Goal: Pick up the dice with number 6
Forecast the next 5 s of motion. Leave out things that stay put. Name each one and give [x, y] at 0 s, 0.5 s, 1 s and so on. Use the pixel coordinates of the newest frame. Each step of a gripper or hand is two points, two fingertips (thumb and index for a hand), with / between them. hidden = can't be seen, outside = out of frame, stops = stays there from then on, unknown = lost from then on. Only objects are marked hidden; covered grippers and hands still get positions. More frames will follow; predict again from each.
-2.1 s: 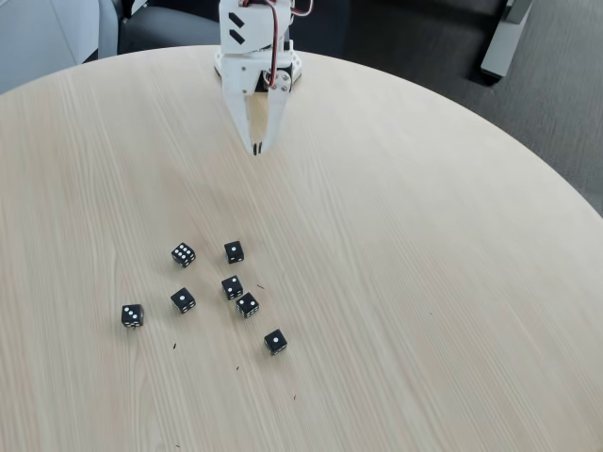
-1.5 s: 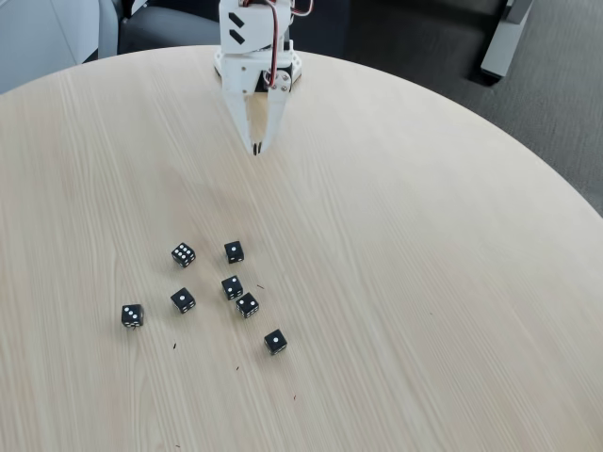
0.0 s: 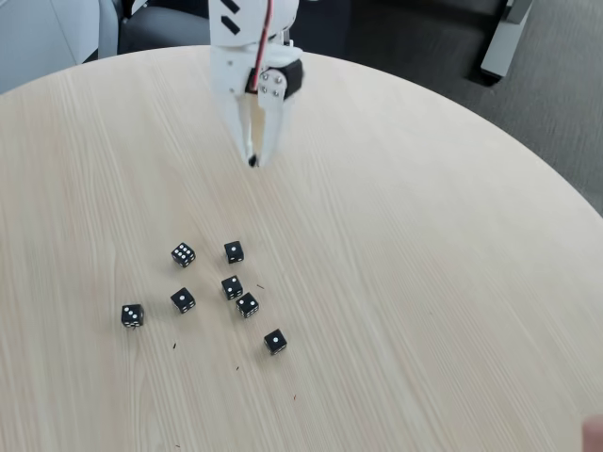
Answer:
white robot gripper: [251, 165]/[257, 166] [187, 203]/[205, 223] [173, 221]/[192, 247] [172, 234]/[190, 263] [171, 247]/[188, 279] [175, 248]/[200, 278] [178, 250]/[209, 277] [178, 250]/[204, 278] [178, 250]/[198, 277] [179, 250]/[188, 266] [179, 243]/[190, 258]
human hand: outside [597, 404]/[562, 378] [577, 408]/[538, 382] [551, 413]/[508, 388] [525, 418]/[478, 394] [520, 424]/[475, 400] [518, 426]/[474, 402] [524, 413]/[487, 384] [529, 404]/[499, 371] [525, 409]/[514, 377] [574, 435]/[560, 370]

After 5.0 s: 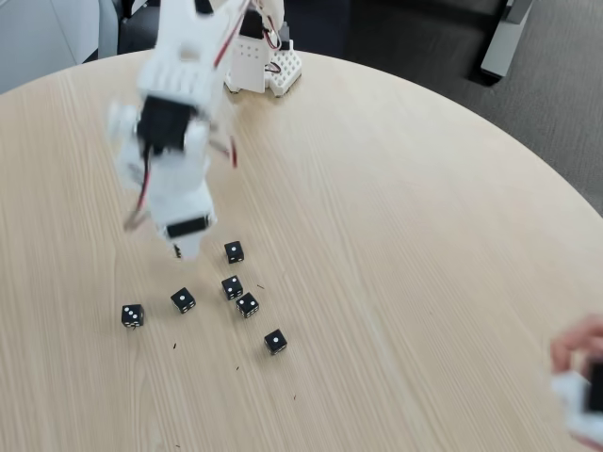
black die with six pips on top: [184, 248] [245, 64] [263, 72] [265, 131] [266, 146] stops
white robot gripper: [179, 243]/[190, 258] [232, 69]/[259, 71] [250, 78]/[277, 79] [254, 135]/[277, 136] [254, 150]/[278, 150] stops

